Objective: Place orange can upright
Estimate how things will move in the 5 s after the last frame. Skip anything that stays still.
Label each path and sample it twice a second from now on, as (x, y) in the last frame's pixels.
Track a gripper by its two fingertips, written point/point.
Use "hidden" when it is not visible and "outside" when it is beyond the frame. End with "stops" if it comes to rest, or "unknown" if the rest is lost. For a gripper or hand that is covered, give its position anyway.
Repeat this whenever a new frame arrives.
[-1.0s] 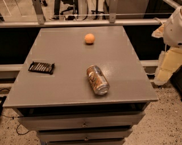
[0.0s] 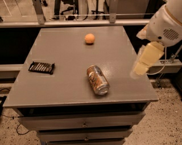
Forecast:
orange soda can: (98, 80) (98, 80) (98, 80) (98, 80) (98, 80) (109, 79) (115, 81) (119, 77) (121, 70) (120, 66) (116, 63)
robot gripper: (134, 77)/(133, 72) (105, 73)/(108, 67) (92, 77)/(104, 68) (80, 82)/(101, 69) (81, 82)/(106, 72) (92, 80)/(110, 71) (99, 80)/(109, 71) (103, 75)/(111, 67) (103, 62)/(112, 56) (101, 58)/(110, 52) (97, 54)/(106, 48)

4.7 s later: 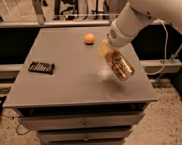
orange soda can: (119, 65) (115, 62) (110, 59) (106, 53) (105, 46) (102, 44) (102, 43) (103, 43) (106, 47) (107, 52) (107, 56)
robot gripper: (100, 57)/(109, 50) (96, 53)/(105, 47) (92, 49)/(101, 43) (90, 38)/(98, 33) (93, 25)/(98, 22) (90, 24)/(95, 20) (89, 24)/(94, 18) (92, 26)/(96, 18) (96, 33)/(100, 24) (98, 39)/(102, 31) (99, 43)/(102, 35)

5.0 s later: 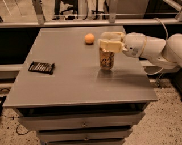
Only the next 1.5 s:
robot gripper: (99, 43)/(102, 35) (100, 45)/(103, 37) (102, 51)/(110, 34) (105, 56)/(116, 30)

